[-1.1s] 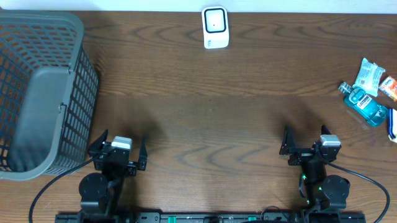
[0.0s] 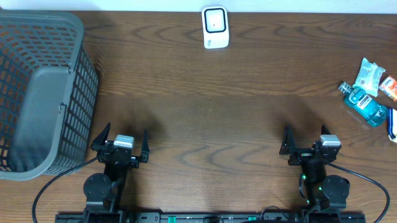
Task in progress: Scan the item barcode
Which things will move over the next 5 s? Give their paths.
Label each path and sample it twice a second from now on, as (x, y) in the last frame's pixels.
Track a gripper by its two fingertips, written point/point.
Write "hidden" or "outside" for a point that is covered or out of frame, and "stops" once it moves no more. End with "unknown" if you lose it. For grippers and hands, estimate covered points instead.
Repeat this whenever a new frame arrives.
robot's left gripper: (111, 124)/(144, 130) (111, 124)/(144, 130) (111, 124)/(144, 130) (111, 124)/(144, 129) (105, 127)/(137, 126) stops

